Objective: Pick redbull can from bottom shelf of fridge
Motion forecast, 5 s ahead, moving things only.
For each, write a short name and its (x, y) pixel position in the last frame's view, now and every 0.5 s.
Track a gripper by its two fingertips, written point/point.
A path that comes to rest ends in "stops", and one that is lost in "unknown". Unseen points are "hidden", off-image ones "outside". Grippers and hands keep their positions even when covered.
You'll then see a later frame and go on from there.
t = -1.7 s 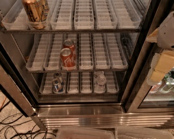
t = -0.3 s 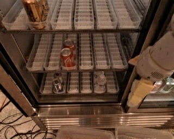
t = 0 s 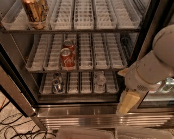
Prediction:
robot gripper: (118, 73)/(119, 115) (106, 83)/(104, 123) (95, 84)/(92, 122) (86, 83)/(84, 119) (86, 86)/(83, 121) (85, 91)/(81, 126) (80, 98)/(75, 134) (74, 101)/(66, 136) (70, 96)/(58, 129) (68, 93)/(54, 125) (69, 95)/(52, 128)

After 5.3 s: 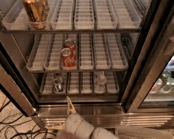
robot gripper: (67, 96)/(47, 128) (71, 96)/(46, 121) (77, 96)/(50, 113) (77, 95)/(52, 112) (77, 93)/(53, 110) (76, 91)/(51, 106) (75, 89)/(49, 102) (73, 87)/(50, 99) (69, 85)/(52, 95) (66, 84)/(53, 91) (66, 84)/(53, 91)

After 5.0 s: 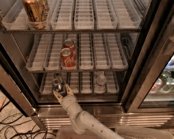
robot gripper: (66, 84)/(53, 91) (64, 84)/(54, 90) (65, 84)/(52, 92) (66, 83)/(50, 94) (65, 83)/(49, 94) (64, 82)/(50, 92) (63, 82)/(52, 89) (62, 83)/(53, 89) (62, 83)/(53, 89) (63, 82)/(53, 89) (64, 81)/(53, 89)

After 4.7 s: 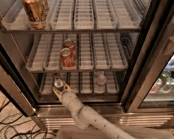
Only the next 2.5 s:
blue and silver Red Bull can: (59, 86) (60, 87) (61, 90) (62, 94) (63, 96) (63, 98)
robot gripper: (63, 82)/(53, 88) (64, 81)/(54, 89) (64, 85)/(55, 94) (65, 89)/(56, 98) (64, 92)/(57, 101) (64, 93)/(57, 103)

